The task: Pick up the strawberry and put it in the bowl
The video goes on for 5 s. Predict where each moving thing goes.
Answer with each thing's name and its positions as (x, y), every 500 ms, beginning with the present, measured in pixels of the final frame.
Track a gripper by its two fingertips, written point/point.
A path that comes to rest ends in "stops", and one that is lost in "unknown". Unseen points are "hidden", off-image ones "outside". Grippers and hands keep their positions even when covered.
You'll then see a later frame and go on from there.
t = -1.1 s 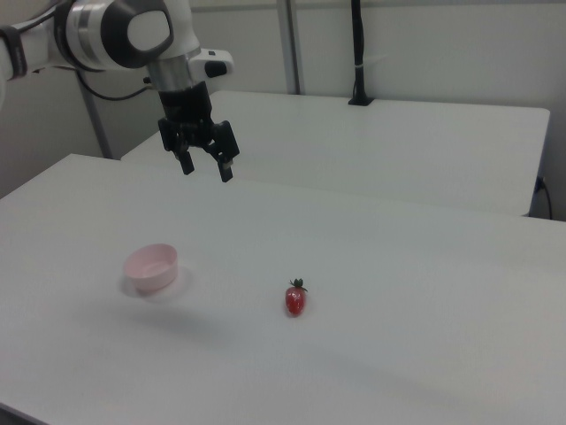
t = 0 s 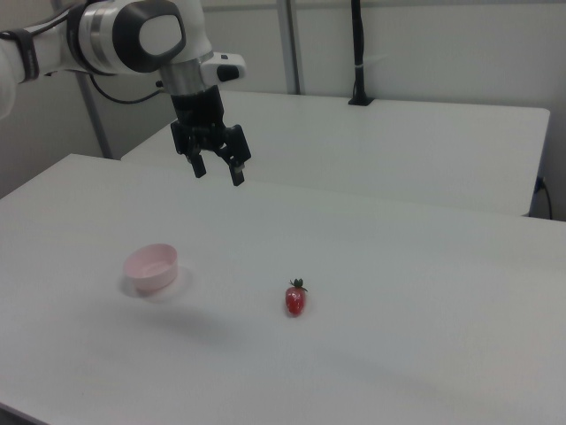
red strawberry: (295, 298) (295, 298) (295, 298) (295, 298) (295, 298) (296, 293) (296, 287) (247, 251) (192, 211) (156, 235) (150, 250)
black robot gripper: (201, 176)/(239, 183) (209, 185)/(249, 191) (216, 194)/(259, 199) (240, 235)/(284, 238) (269, 287)/(313, 287) (279, 292)/(313, 292) (287, 291)/(309, 291) (239, 255)/(260, 255) (185, 215)/(205, 215) (150, 238)/(170, 238) (156, 227)/(181, 230)

